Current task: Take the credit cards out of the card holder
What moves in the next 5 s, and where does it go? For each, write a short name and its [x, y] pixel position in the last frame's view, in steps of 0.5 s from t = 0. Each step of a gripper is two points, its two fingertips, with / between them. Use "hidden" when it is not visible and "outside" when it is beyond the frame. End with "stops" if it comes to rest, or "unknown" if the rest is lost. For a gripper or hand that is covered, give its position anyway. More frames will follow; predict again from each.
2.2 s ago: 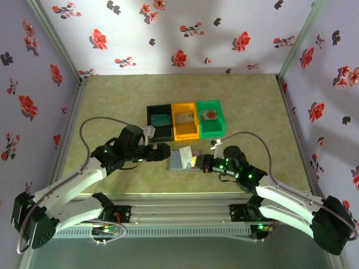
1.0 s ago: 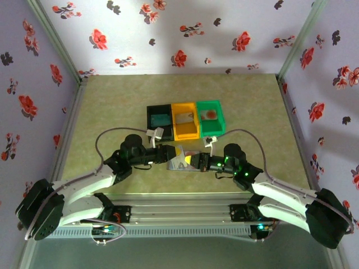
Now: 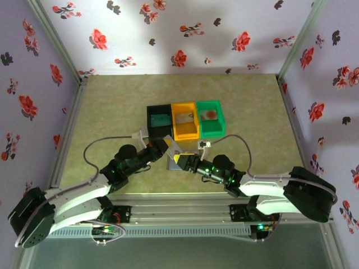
white patterned card: [173, 147] [179, 137] [185, 127] [187, 123] [186, 121] [185, 119] stops
robot's left gripper: [170, 142]/[170, 141] [168, 142]/[170, 140] [149, 143]/[160, 138] [137, 151]/[152, 147] [135, 153]/[152, 149] [137, 154]/[154, 150] [137, 154]/[154, 150] [139, 155]/[156, 151] [159, 157]/[176, 155] [176, 155]/[189, 153] [182, 157]/[192, 156]
robot's right gripper: [176, 156]/[180, 155] [174, 148]/[175, 148] [194, 125]/[194, 125] [189, 120]/[189, 120] [186, 117]/[186, 117] [182, 114]/[183, 114] [182, 109]/[189, 109] [183, 96]/[192, 96] [193, 120]/[199, 121] [198, 153]/[202, 154] [196, 155]/[199, 156]

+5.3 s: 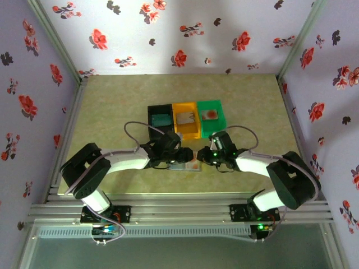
white card with red circles: [192, 160] [192, 160] [192, 160] [191, 159] [190, 158] [189, 158] [187, 157] [185, 156] [183, 155] [182, 155] [178, 154]
grey card holder: [185, 160] [185, 160] [184, 160] [183, 160] [183, 159] [182, 158] [181, 157] [179, 157] stops
robot's left gripper: [184, 158]/[192, 156] [184, 160]/[192, 158] [184, 162]/[191, 161] [185, 160]/[191, 159] [186, 160]/[187, 160] [185, 157]/[186, 157] [183, 156]/[183, 156] [182, 157]/[182, 157] [182, 157]/[182, 157] [180, 158]/[181, 158] [176, 157]/[177, 157]
robot's right gripper: [197, 157]/[199, 158] [198, 157]/[199, 158] [198, 158]/[199, 158] [196, 156]/[197, 157] [196, 156]/[197, 156] [195, 155]/[196, 156] [194, 155]/[195, 155] [192, 158]/[193, 158] [187, 155]/[187, 155] stops

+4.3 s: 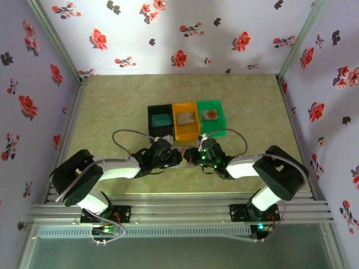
white card with red circles: [183, 155] [179, 155] [175, 154] [173, 154] [172, 160] [173, 170] [174, 176] [175, 173] [206, 122] [209, 115] [210, 113]
robot's left gripper: [182, 157]/[182, 157] [178, 158]/[178, 158] [172, 154]/[172, 154] [164, 150]/[164, 150] [167, 159]/[168, 159] [170, 170]/[170, 170] [170, 172]/[170, 172] [164, 163]/[172, 166] [146, 144]/[161, 150] [134, 141]/[152, 145] [131, 139]/[150, 142]
robot's right gripper: [183, 154]/[184, 154] [188, 156]/[188, 156] [187, 155]/[187, 155] [185, 151]/[191, 153] [184, 155]/[192, 153] [181, 166]/[185, 161] [179, 169]/[179, 167] [181, 166]/[181, 166] [212, 118]/[212, 118] [215, 107]/[215, 107] [211, 106]/[211, 106]

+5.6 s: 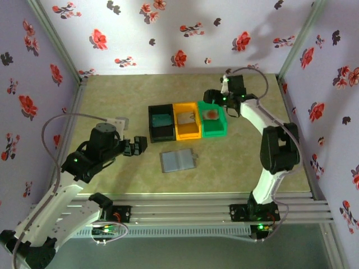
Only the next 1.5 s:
robot's left gripper: [124, 137]/[144, 138] [94, 139]/[115, 133] [84, 142]/[102, 133] [94, 128]/[113, 124]
robot's right gripper: [206, 97]/[220, 100] [233, 106]/[254, 108] [248, 129]/[267, 134] [245, 123]/[264, 128]

